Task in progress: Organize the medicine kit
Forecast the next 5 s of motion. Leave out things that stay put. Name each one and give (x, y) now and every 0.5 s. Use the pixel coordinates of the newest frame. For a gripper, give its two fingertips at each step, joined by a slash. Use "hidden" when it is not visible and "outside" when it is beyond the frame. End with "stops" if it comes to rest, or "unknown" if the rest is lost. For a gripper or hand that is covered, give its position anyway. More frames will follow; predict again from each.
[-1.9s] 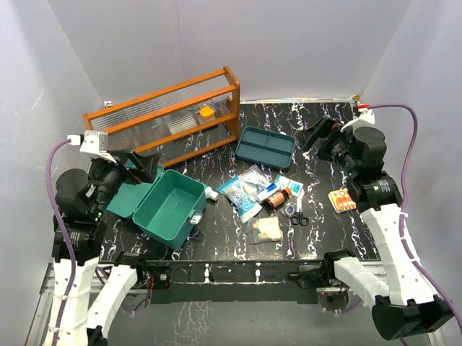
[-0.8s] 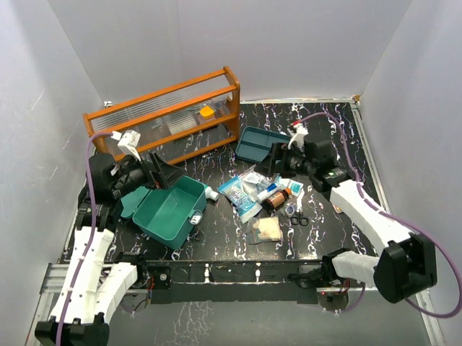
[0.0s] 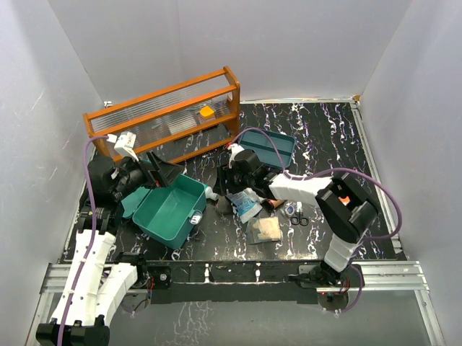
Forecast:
white bottle with green label: (206, 191) (205, 189) (200, 183) (197, 178) (200, 176) (212, 180) (217, 158) (203, 169) (193, 175) (189, 180) (183, 187)
blue and white plastic packet: (240, 200) (240, 200) (239, 200) (239, 200) (239, 200) (246, 206) stops
robot's left gripper: (166, 167)/(183, 166) (166, 167)/(183, 167) (165, 168)/(182, 167) (165, 168)/(182, 167) (165, 169)/(182, 168) (166, 171)/(183, 168) (174, 180)/(186, 169) (190, 183)/(200, 173) (188, 181)/(195, 174) (188, 181)/(193, 175) (175, 189)/(180, 182)
robot's right gripper: (214, 190)/(225, 186) (202, 191)/(213, 187) (203, 191)/(211, 187) (199, 188)/(210, 183) (201, 181)/(209, 176) (216, 187)/(224, 183) (216, 166)/(225, 163) (198, 181)/(205, 180) (192, 185)/(200, 184) (190, 188)/(197, 186) (197, 178)/(212, 175)

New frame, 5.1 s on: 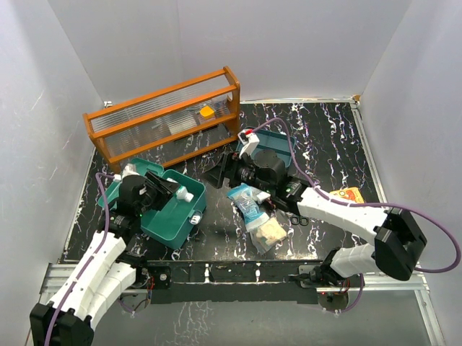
robot's left gripper: (173, 192)/(178, 184) (175, 197)/(181, 190) (175, 196)/(181, 188) (173, 195)/(180, 187) (171, 196)/(180, 186) (172, 191)/(180, 182) (169, 193)/(179, 183) (179, 184)/(199, 178) (186, 171)/(204, 175) (187, 168)/(204, 173) (190, 167)/(207, 171)
robot's right gripper: (201, 175)/(216, 171) (207, 176)/(223, 173) (216, 177)/(233, 175) (219, 179)/(236, 177) (220, 178)/(237, 177) (219, 180)/(236, 179) (217, 183)/(234, 182) (252, 176)/(272, 180) (280, 186)/(293, 196) (278, 194)/(286, 205) (276, 191)/(283, 202)

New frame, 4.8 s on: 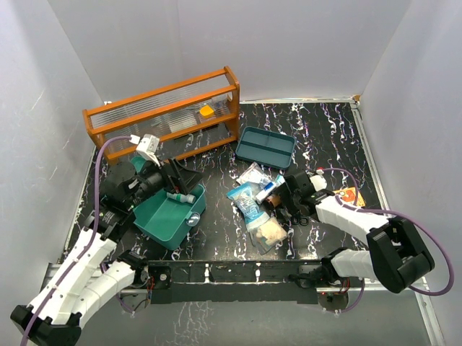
brown bottle with orange cap: (276, 199) (276, 199) (273, 196) (267, 182) (261, 172) (261, 171) (259, 171) (252, 173) (246, 186) (244, 201) (244, 193)
white roll with blue label: (267, 190) (267, 191) (268, 193) (273, 200) stops
robot's left gripper: (188, 168)/(205, 173) (196, 168)/(212, 172) (210, 169)/(223, 170) (221, 171)/(235, 172) (236, 175)/(251, 177) (246, 179)/(262, 180) (252, 178)/(261, 179) (245, 182)/(253, 185) (235, 185)/(241, 191) (234, 199)/(237, 207) (236, 200)/(237, 208)
robot's right gripper: (275, 192)/(284, 203) (276, 193)/(283, 201) (274, 188)/(280, 195) (268, 178)/(273, 185) (262, 167)/(266, 175) (262, 166)/(265, 175) (259, 166)/(263, 176) (257, 160)/(270, 168) (248, 192)/(254, 175) (245, 212)/(245, 192) (243, 213)/(242, 200)

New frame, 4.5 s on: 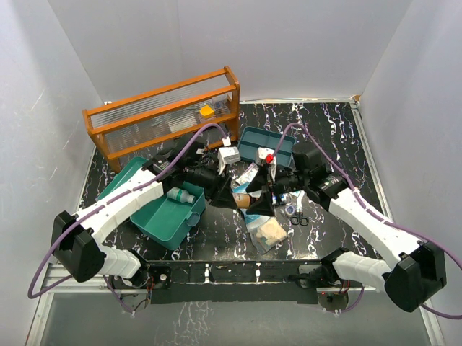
brown bottle with orange cap: (244, 201) (244, 194) (245, 187) (244, 179) (237, 166) (226, 168) (214, 174) (186, 187) (177, 203) (176, 209) (176, 210)
robot's left gripper: (234, 199)/(237, 206) (236, 200)/(237, 208) (236, 188)/(243, 200) (231, 174)/(243, 168) (232, 166)/(240, 158) (231, 162)/(236, 157) (220, 164)/(226, 159) (171, 177)/(180, 171) (166, 197)/(175, 190) (166, 203)/(174, 195) (167, 207)/(175, 199)
robot's right gripper: (245, 211)/(245, 191) (243, 213)/(242, 200) (241, 206)/(242, 197) (238, 185)/(243, 178) (230, 173)/(236, 169) (225, 174)/(231, 171) (225, 173)/(235, 168) (232, 169)/(244, 164) (229, 174)/(242, 170) (228, 175)/(240, 172) (227, 176)/(239, 173)

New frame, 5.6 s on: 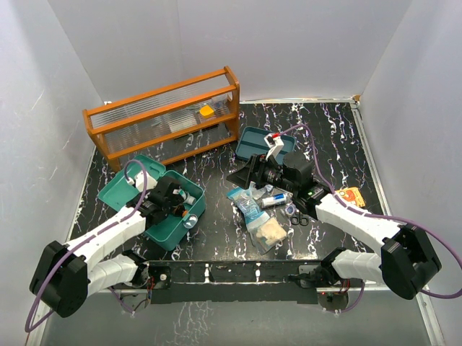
robot's left gripper: (163, 207)/(175, 196) (163, 203)/(170, 197) (160, 200)/(169, 193) (158, 209)/(176, 196) (166, 213)/(175, 206) (166, 208)/(174, 202) (162, 206)/(172, 199) (159, 200)/(176, 188) (163, 195)/(185, 184) (169, 191)/(191, 183) (182, 194)/(203, 189)
robot's right gripper: (227, 176)/(239, 174) (227, 177)/(239, 175) (227, 177)/(239, 175) (228, 177)/(240, 176) (228, 178)/(241, 177) (229, 179)/(242, 178) (230, 182)/(243, 182) (247, 185)/(265, 184) (246, 201)/(262, 198) (244, 207)/(258, 204) (243, 209)/(253, 206)

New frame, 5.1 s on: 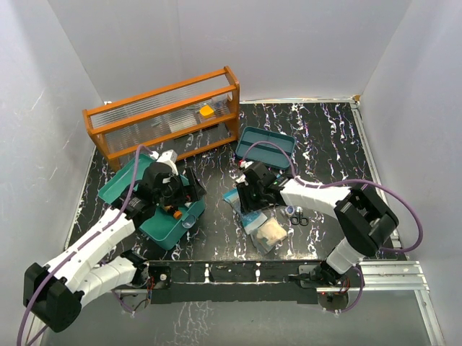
blue and white plastic packet: (245, 208) (240, 202) (244, 191) (240, 177) (221, 173) (192, 191) (181, 207) (172, 212) (170, 217) stops
robot's left gripper: (184, 195)/(205, 191) (194, 194)/(213, 190) (203, 195)/(219, 193) (209, 191)/(225, 189) (180, 172)/(202, 170) (102, 166)/(127, 153) (99, 166)/(126, 153) (95, 168)/(121, 155) (98, 168)/(124, 154) (100, 168)/(126, 155) (103, 166)/(130, 153)
robot's right gripper: (242, 210)/(251, 208) (241, 202)/(245, 201) (246, 191)/(250, 191) (247, 181)/(251, 180) (230, 170)/(234, 169) (192, 193)/(195, 191) (183, 206)/(186, 203) (170, 211)/(174, 208) (172, 218)/(176, 216) (171, 217)/(177, 213) (167, 212)/(178, 206)

